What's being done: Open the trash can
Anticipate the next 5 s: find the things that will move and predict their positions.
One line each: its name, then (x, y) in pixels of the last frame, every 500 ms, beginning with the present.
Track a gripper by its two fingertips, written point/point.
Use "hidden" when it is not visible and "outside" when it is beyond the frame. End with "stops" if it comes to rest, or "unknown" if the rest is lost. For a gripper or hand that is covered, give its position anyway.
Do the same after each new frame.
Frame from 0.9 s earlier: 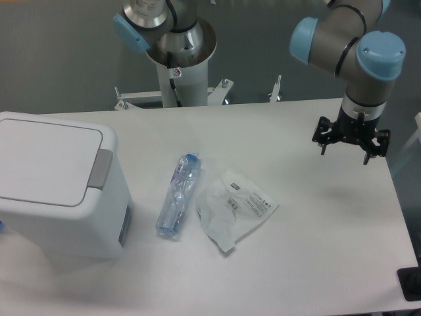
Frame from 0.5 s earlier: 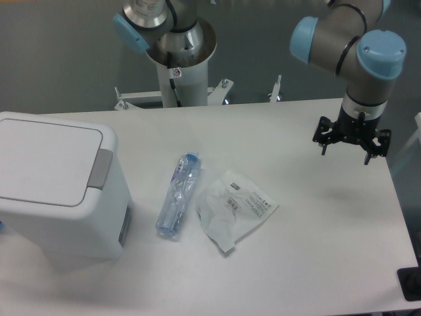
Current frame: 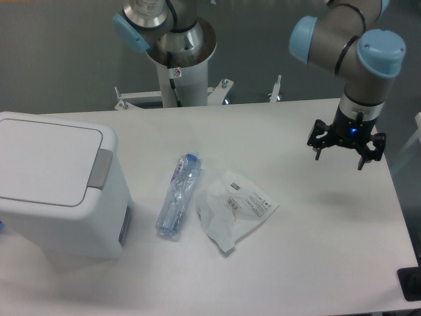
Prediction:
gripper: (358, 167)/(319, 158) (351, 169)/(311, 163) (324, 188)/(281, 186) (266, 192)/(220, 188) (214, 177)/(165, 170) (173, 180)/(123, 172) (151, 172)/(101, 162) (145, 180)/(96, 169) (147, 181)/(98, 170) stops

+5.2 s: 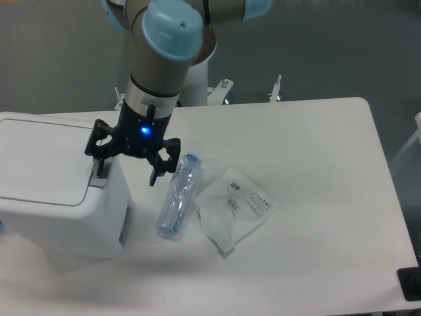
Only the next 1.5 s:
gripper: (150, 181)/(102, 172) (150, 182)/(102, 172) (156, 183)/(105, 173) (228, 187)/(178, 181)

